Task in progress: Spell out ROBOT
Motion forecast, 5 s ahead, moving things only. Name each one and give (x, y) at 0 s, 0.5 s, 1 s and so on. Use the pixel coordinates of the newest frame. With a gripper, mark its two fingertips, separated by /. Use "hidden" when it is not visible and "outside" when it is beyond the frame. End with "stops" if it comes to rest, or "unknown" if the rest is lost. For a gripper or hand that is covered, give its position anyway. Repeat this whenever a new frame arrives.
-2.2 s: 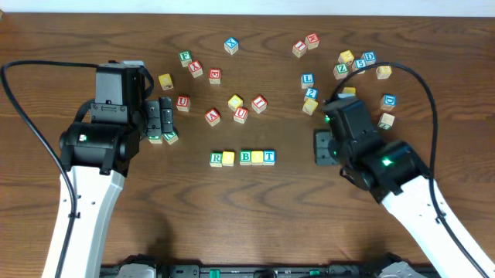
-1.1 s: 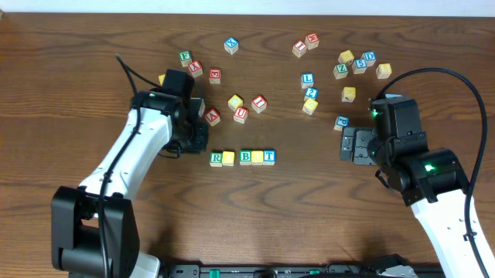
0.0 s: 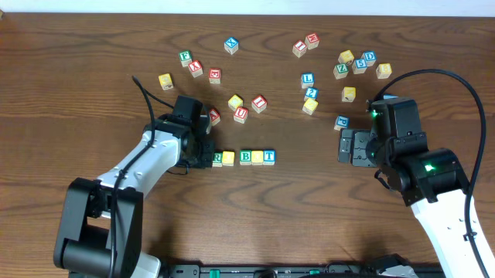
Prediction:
robot's left gripper: (203, 160)/(205, 160) (215, 163)/(218, 163) (198, 166)/(199, 166) (214, 188)/(215, 188) (224, 177)/(226, 177) (223, 171)/(225, 172) (224, 170)/(225, 170) (224, 170)/(225, 171) (225, 169)/(226, 170) (227, 171)/(228, 171) (229, 168)/(230, 168)

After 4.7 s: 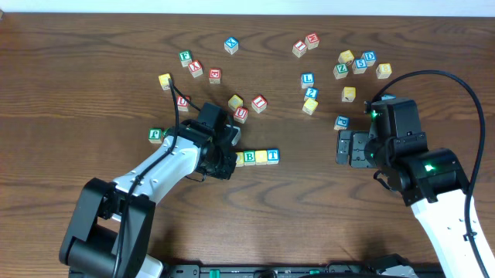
robot's left gripper: (227, 170)/(229, 171) (229, 168)/(230, 168) (228, 170)/(229, 171) (219, 167)/(220, 168) (201, 151)/(202, 151) (213, 160)/(214, 160) (214, 165)/(215, 165) (219, 167)/(220, 167) (214, 164)/(215, 164) (217, 156)/(218, 157) (219, 154)/(221, 154)
robot's right gripper: (340, 141)/(383, 143) (340, 141)/(383, 143) (340, 141)/(383, 143) (338, 140)/(381, 142) (335, 138)/(377, 140) (335, 138)/(377, 140) (335, 138)/(377, 140) (335, 138)/(377, 140) (336, 135)/(377, 137) (335, 135)/(376, 137) (331, 136)/(372, 138)

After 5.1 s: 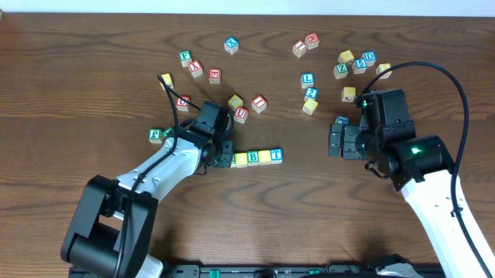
robot's left gripper: (221, 155)/(222, 155) (218, 154)/(219, 154) (193, 148)/(194, 148) (172, 139)/(190, 138) (136, 133)/(173, 127) (128, 140)/(166, 133) stops
robot's right gripper: (331, 136)/(372, 137) (331, 136)/(372, 137) (337, 140)/(379, 140) (336, 140)/(373, 140) (313, 142)/(313, 142) (257, 143)/(257, 143) (254, 148)/(254, 148) (250, 150)/(250, 150) (246, 134)/(246, 134) (248, 156)/(248, 156) (256, 168)/(256, 168)

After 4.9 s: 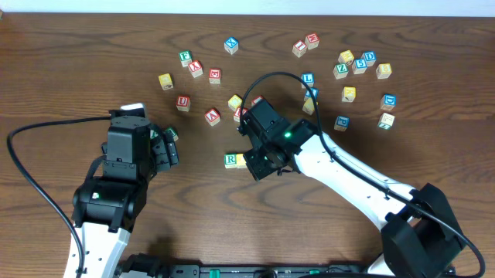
robot's right gripper: (256, 166)/(256, 166) (253, 172)/(253, 172) (253, 173)/(253, 173) (254, 171)/(254, 171) (255, 173)/(255, 173) (255, 174)/(255, 174) (254, 171)/(254, 171) (256, 170)/(256, 170) (257, 170)/(257, 170) (254, 178)/(254, 178) (246, 176)/(246, 176)

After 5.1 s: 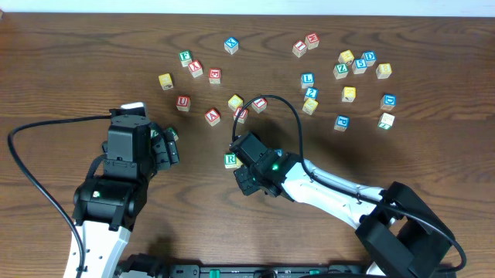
robot's right gripper: (246, 176)/(246, 176) (246, 172)/(246, 172) (245, 171)/(245, 171) (245, 170)/(245, 170) (241, 183)/(241, 183) (254, 140)/(254, 140) (250, 141)/(250, 141) (244, 144)/(244, 144) (244, 148)/(244, 148) (244, 149)/(244, 149) (239, 147)/(239, 147)

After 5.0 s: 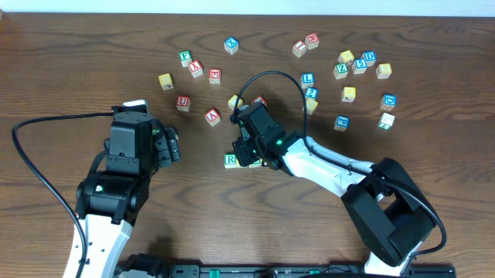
robot's left gripper: (130, 139)/(167, 133) (130, 139)/(167, 133) (130, 139)/(167, 133) (130, 139)/(167, 133) (130, 139)/(167, 133) (130, 139)/(167, 133) (130, 139)/(167, 133) (130, 139)/(167, 133) (130, 142)/(167, 136) (120, 144)/(157, 135) (140, 151)/(175, 144)
robot's right gripper: (239, 147)/(239, 147) (236, 151)/(236, 151) (236, 151)/(236, 151) (237, 152)/(237, 152) (234, 148)/(234, 148) (228, 151)/(228, 151) (226, 156)/(226, 156) (228, 150)/(228, 150) (221, 171)/(221, 171) (232, 173)/(232, 173) (262, 134)/(262, 134)

